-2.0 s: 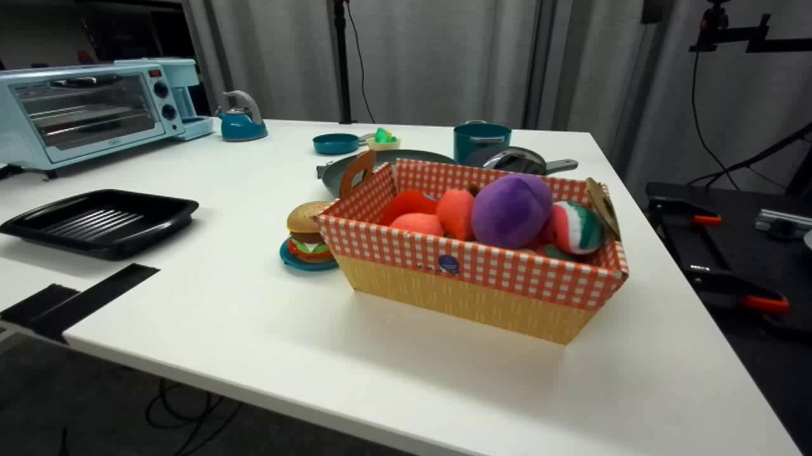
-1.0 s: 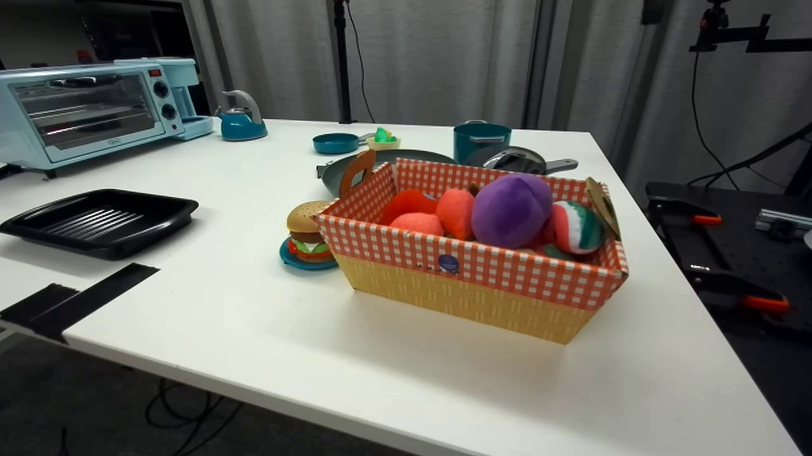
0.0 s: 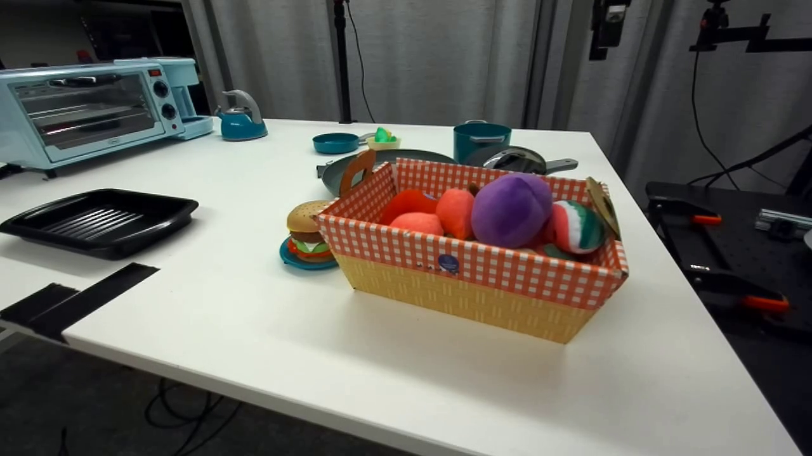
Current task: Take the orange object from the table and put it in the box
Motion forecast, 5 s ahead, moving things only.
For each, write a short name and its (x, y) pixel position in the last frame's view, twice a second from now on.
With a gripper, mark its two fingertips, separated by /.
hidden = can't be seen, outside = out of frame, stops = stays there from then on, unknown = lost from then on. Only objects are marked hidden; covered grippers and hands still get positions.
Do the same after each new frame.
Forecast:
black two-finger gripper: (596, 60)/(609, 47) (549, 85)/(570, 77) (502, 111)/(532, 107) (481, 122)/(520, 120) (478, 127)/(520, 125) (480, 132)/(522, 130) (479, 141)/(522, 139) (476, 151)/(521, 151) (472, 159)/(517, 159) (468, 164)/(513, 164) (468, 168)/(512, 168)

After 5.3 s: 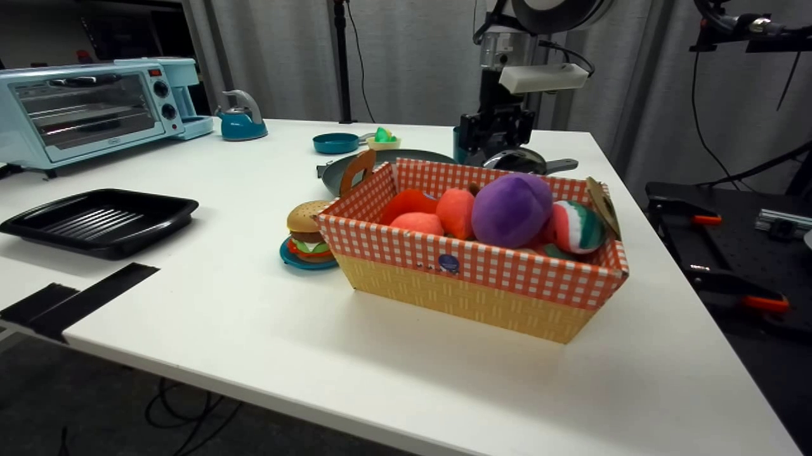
orange plush fruit: hidden hidden hidden hidden hidden (488, 127) (487, 144) (484, 157) (476, 158) (466, 157) (456, 155)
red checkered basket box: (469, 251) (469, 251) (469, 251) (469, 251) (469, 251) (469, 251) (469, 251) (469, 252) (469, 258) (468, 266) (467, 270)
purple plush fruit: (511, 212) (511, 212) (511, 212) (511, 212) (511, 212) (511, 212) (511, 212) (511, 213) (510, 218) (509, 227) (507, 231)
plush strawberry: (458, 214) (458, 214) (458, 214) (458, 214) (458, 214) (458, 214) (458, 214) (457, 216) (453, 221) (449, 229) (447, 233)
pink plush peach: (416, 233) (416, 233) (416, 233) (416, 233) (416, 233) (416, 233) (416, 233) (415, 235) (411, 242) (406, 252) (403, 256)
red plush fruit: (410, 213) (410, 213) (410, 213) (410, 213) (410, 213) (410, 213) (410, 213) (408, 214) (402, 220) (396, 228) (393, 232)
glass pot lid: (505, 162) (505, 162) (505, 162) (505, 162) (505, 162) (505, 162) (515, 156) stops
black two-finger gripper: (468, 170)/(511, 170) (479, 173)/(517, 175) (490, 176)/(523, 181) (495, 172)/(522, 179) (490, 153)/(507, 160) (484, 134)/(493, 142) (489, 149)/(489, 155) (491, 161)/(484, 168) (483, 164)/(479, 172) (476, 168)/(472, 175) (471, 169)/(465, 178)

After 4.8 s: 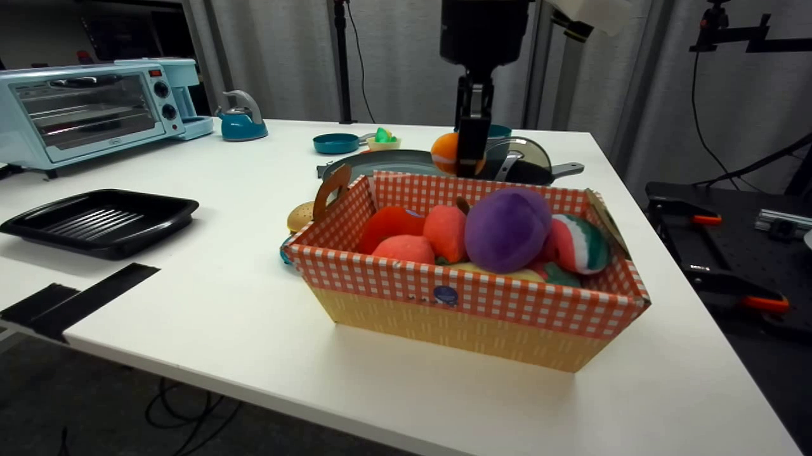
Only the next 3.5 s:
orange plush fruit: (458, 155) (455, 155) (467, 168) (475, 189) stops
purple plush fruit: (507, 231) (507, 231) (507, 231) (510, 238) (515, 245) (519, 246) stops
black two-finger gripper: (471, 168)/(466, 177) (471, 170)/(465, 180) (482, 181)/(482, 194) (485, 199)/(502, 213) (484, 199)/(507, 215) (477, 164)/(491, 180) (467, 108)/(464, 122) (456, 53)/(437, 65)

